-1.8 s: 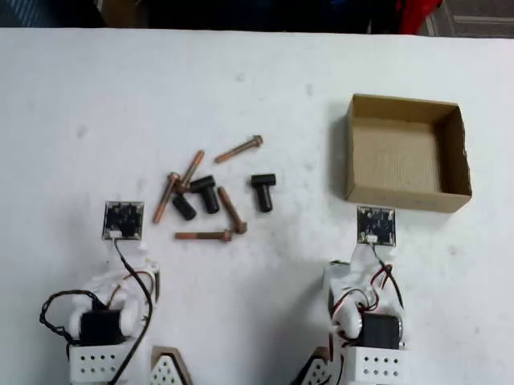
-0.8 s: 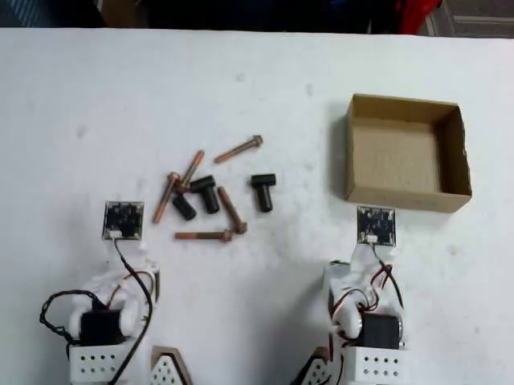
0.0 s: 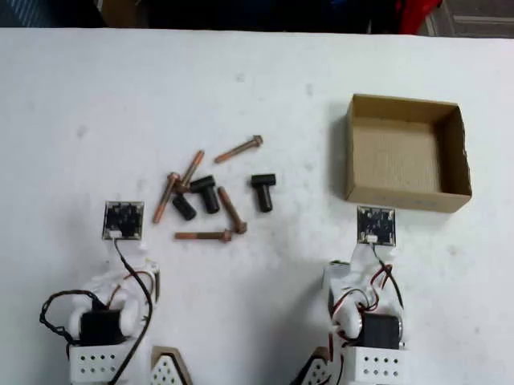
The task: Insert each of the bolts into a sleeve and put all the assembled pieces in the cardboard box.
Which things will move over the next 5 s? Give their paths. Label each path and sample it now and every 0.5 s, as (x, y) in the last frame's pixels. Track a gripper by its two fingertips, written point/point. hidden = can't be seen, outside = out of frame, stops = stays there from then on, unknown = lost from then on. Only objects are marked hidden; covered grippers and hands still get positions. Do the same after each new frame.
right gripper: (340, 263)/(349, 265) (340, 244)/(349, 246) (355, 227)/(367, 225) (362, 221)/(378, 217) (362, 216)/(386, 211) (355, 201)/(384, 193) (318, 188)/(345, 179) (274, 190)/(301, 182) (258, 197)/(283, 190) (257, 200)/(277, 194) (259, 198)/(275, 194)

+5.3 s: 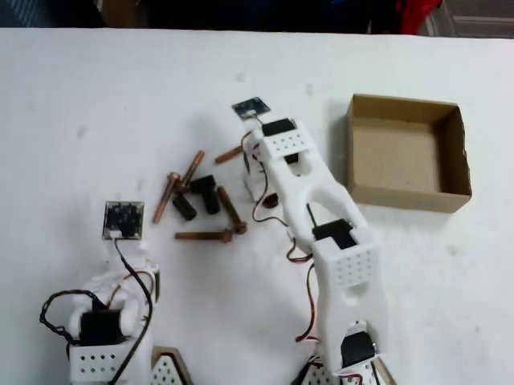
black sleeve: (269, 195) (273, 179) (292, 188) (311, 197) (338, 215) (379, 246) (387, 238) (352, 205) (309, 186) (292, 182) (291, 182)
right gripper: (261, 197)/(277, 193) (265, 181)/(282, 176) (281, 190)/(301, 184) (298, 199)/(321, 192) (324, 214)/(350, 208) (364, 239)/(394, 237) (373, 230)/(402, 228) (340, 200)/(363, 195) (297, 183)/(318, 176) (281, 180)/(302, 174) (280, 179)/(302, 175)

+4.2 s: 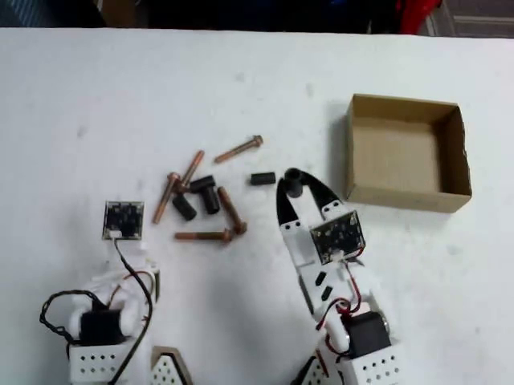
black sleeve: (293, 182) (292, 182) (291, 182) (290, 182) (276, 192) (275, 195) stops
left gripper: (135, 265)/(143, 265) (135, 265)/(143, 265) (135, 265)/(143, 265) (135, 265)/(143, 265) (135, 265)/(143, 265) (103, 245)/(113, 245) (70, 220)/(84, 221) (53, 191)/(80, 197) (90, 183)/(116, 189) (127, 175)/(153, 181) (152, 172)/(176, 177)
right gripper: (282, 180)/(303, 173) (281, 179)/(302, 174) (280, 179)/(301, 175) (279, 179)/(300, 176) (266, 189)/(286, 184) (264, 191)/(284, 187) stops

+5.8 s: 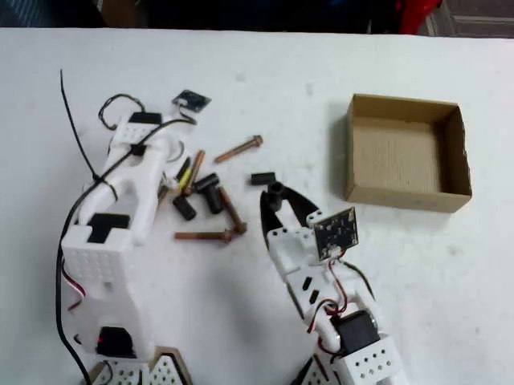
black sleeve: (275, 196) (266, 201) (257, 206) (254, 208) (254, 208) (250, 206) (243, 204) (239, 207) stops
copper-colored bolt: (161, 196) hidden hidden (208, 140) (199, 147) (197, 143) (205, 134) (221, 147) (224, 157) stops
left gripper: (161, 177)/(184, 178) (176, 157)/(194, 159) (191, 136)/(205, 141) (204, 131)/(217, 137) (196, 139)/(213, 146) (189, 135)/(209, 140) (194, 125)/(217, 130) (211, 137)/(234, 142) (214, 148)/(236, 154) (214, 152)/(236, 157) (213, 153)/(236, 157)
right gripper: (264, 192)/(284, 188) (256, 198)/(275, 193) (247, 204)/(266, 198) (243, 206)/(263, 200) (243, 206)/(263, 200) (238, 205)/(258, 197) (230, 205)/(251, 194) (227, 209)/(245, 196) stops

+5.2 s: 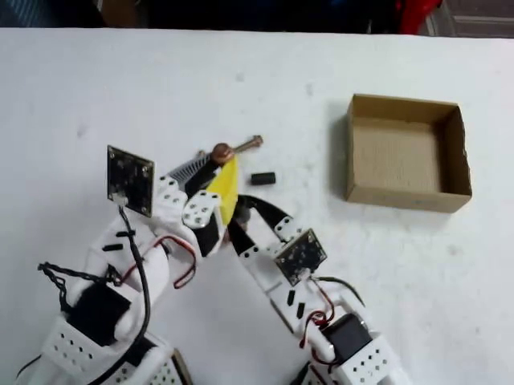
black sleeve: (240, 208) (242, 209) (243, 208) (246, 207) (249, 206) (251, 206) (263, 201) (286, 200) (310, 204) (354, 196) (383, 156)
copper-colored bolt: (224, 160) (233, 164) (239, 175) (243, 186) (248, 197) (250, 202) (263, 196) (286, 194) (310, 197) (355, 189) (383, 155)
left gripper: (213, 153)/(235, 156) (222, 156)/(243, 160) (229, 168)/(249, 171) (230, 171)/(260, 178) (232, 174)/(270, 185) (217, 165)/(262, 174) (167, 162)/(214, 163) (130, 177)/(166, 175) (113, 197)/(128, 198) (117, 215)/(123, 216) (135, 237)/(143, 238)
right gripper: (228, 209)/(246, 197) (230, 210)/(248, 197) (233, 208)/(252, 198) (236, 207)/(255, 197) (239, 206)/(258, 195) (240, 205)/(259, 194) (253, 196)/(272, 188) (275, 192)/(296, 187) (298, 196)/(321, 191) (341, 185)/(366, 183) (372, 152)/(391, 149)

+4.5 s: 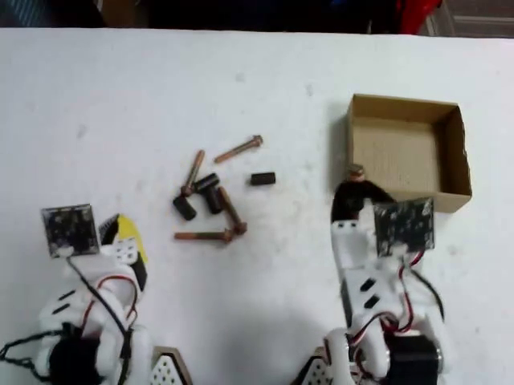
black sleeve: (354, 196) (383, 156) hidden hidden hidden hidden hidden hidden (354, 150) stops
copper-colored bolt: (355, 189) (383, 155) hidden (358, 160) hidden hidden hidden hidden (354, 158) stops
left gripper: (117, 215)/(123, 216) (135, 237)/(143, 238) (140, 253)/(148, 254) stops
right gripper: (341, 185)/(366, 183) (372, 152)/(391, 149) (381, 133)/(398, 134) (373, 141)/(398, 143) (358, 143)/(386, 143) (342, 143)/(371, 141) (326, 144)/(356, 140) (288, 174)/(310, 158) (262, 198)/(274, 175) (258, 200)/(268, 175) (258, 195)/(265, 170)

